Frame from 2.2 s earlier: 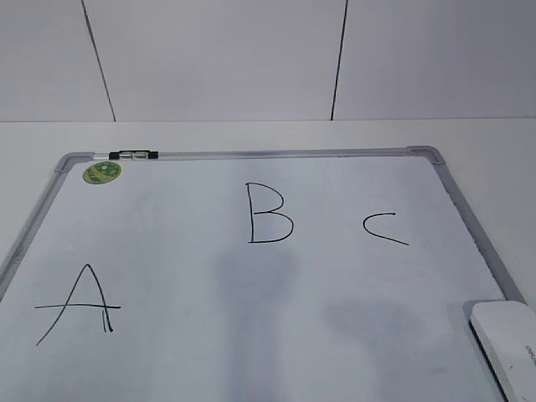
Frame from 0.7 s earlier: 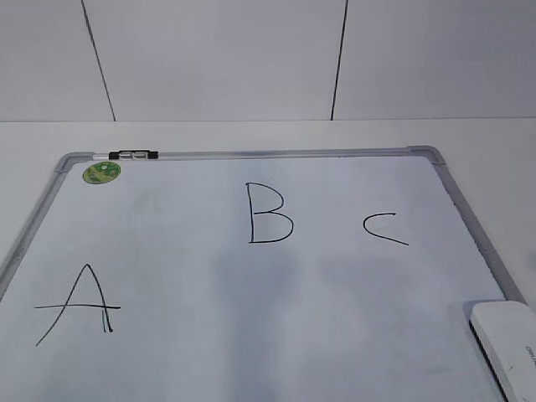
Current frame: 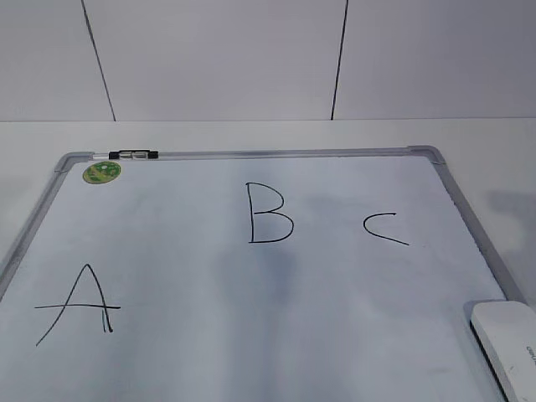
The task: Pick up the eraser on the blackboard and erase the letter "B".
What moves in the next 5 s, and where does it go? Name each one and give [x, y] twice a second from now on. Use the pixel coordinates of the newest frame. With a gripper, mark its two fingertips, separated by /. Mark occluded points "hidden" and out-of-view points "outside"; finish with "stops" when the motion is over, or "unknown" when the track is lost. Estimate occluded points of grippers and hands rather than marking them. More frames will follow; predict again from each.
robot's left gripper: outside outside [18, 215]/[36, 217] [49, 216]/[65, 217] [52, 214]/[68, 215] [53, 211]/[70, 212] [57, 225]/[73, 226] [60, 226]/[72, 227] [65, 226]/[68, 226] stops

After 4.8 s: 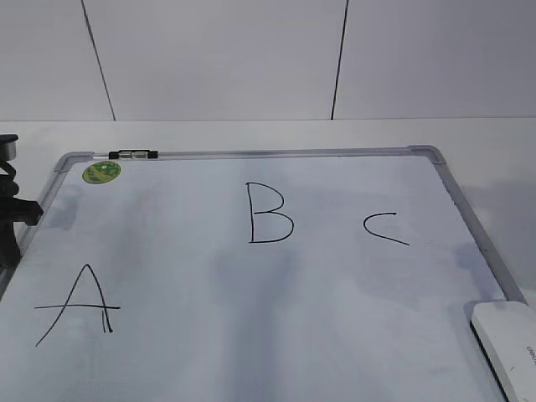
white eraser: [518, 357] [518, 357] [518, 357] [518, 357] [518, 357] [518, 357] [518, 357] [518, 357] [519, 357] [519, 357] [519, 345]
robot's right gripper: outside [507, 334]/outside [504, 348]/outside [502, 357]/outside [515, 342]/outside [506, 339]/outside [518, 334]/outside [503, 342]/outside [491, 360]/outside [496, 384]/outside [500, 383]/outside

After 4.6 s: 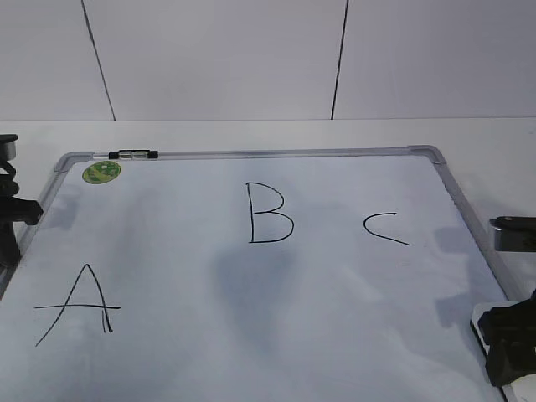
white eraser: [519, 358] [519, 340] [515, 307] [445, 234] [331, 203] [278, 207] [241, 229] [210, 246] [229, 233] [283, 198] [289, 192]
robot's right gripper: [498, 384]/outside [499, 382]/outside [498, 321]/outside [422, 245]/[465, 235] [291, 188]/[326, 178] [252, 216]/[284, 203] [210, 240]/[243, 223] [175, 264]/[211, 241] [203, 238]/[240, 225] [280, 197]/[314, 194] [276, 196]/[310, 192]

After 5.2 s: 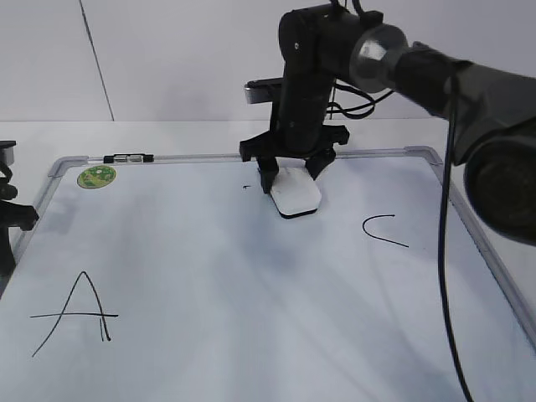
white eraser: [291, 188] [233, 193] [220, 198] [250, 181] [266, 176] [232, 177] [222, 201] [241, 199] [281, 179] [289, 110] [359, 99]
robot's left gripper: [60, 237]/[63, 237] [54, 244]/[57, 244] [52, 245]/[55, 246] [57, 244]/[60, 244] [60, 243]/[63, 243] [58, 247]/[61, 247] [57, 248]/[60, 248] [57, 248]/[60, 248] [57, 248]/[60, 248] [54, 252]/[57, 252] [53, 251]/[56, 251]
robot's right gripper: [261, 191]/[294, 183] [194, 201]/[228, 188] [192, 202]/[225, 189] [239, 178]/[271, 173] [249, 169]/[281, 166] [206, 175]/[242, 167] [197, 210]/[231, 197] [218, 197]/[251, 186] [266, 175]/[297, 168] [270, 99]/[305, 95] [336, 95]/[378, 88]

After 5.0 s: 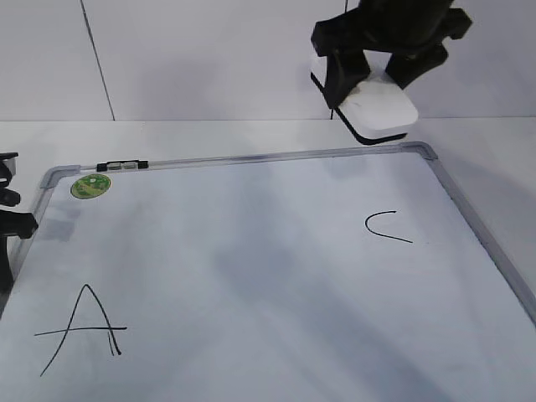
white eraser: [365, 99] [442, 173] [483, 210] [487, 220] [490, 224] [485, 230] [473, 235] [460, 228] [459, 233] [459, 233] [455, 233]
robot's left gripper: [54, 250]/[57, 250] [53, 245]/[56, 245] [54, 237]/[57, 237] stops
robot's right gripper: [342, 98]/[384, 90] [411, 177]/[459, 167] [453, 223]/[507, 213] [451, 221]/[503, 213] [473, 227]/[518, 221] [454, 242]/[494, 237] [447, 232]/[486, 226] [436, 230]/[473, 224] [434, 232]/[474, 226] [434, 232]/[474, 226] [423, 233]/[463, 230]

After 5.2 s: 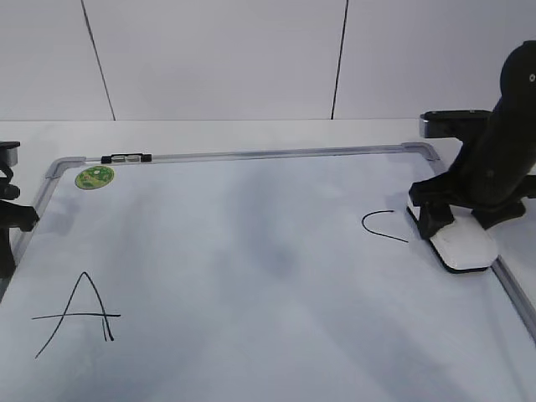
robot's left gripper: [57, 235]/[60, 235] [57, 235]/[60, 235] [57, 235]/[60, 235] [57, 235]/[60, 235] [57, 234]/[60, 235] [57, 234]/[60, 235] [57, 234]/[60, 235] [56, 233]/[63, 233] [39, 213]/[57, 215] [12, 236]/[34, 237] outside
robot's right gripper: [428, 233]/[469, 229] [431, 234]/[472, 227] [432, 234]/[472, 227] [432, 234]/[472, 227] [428, 234]/[476, 228] [432, 222]/[482, 216] [445, 197]/[494, 191] [459, 160]/[508, 156] [504, 107]/outside outside outside

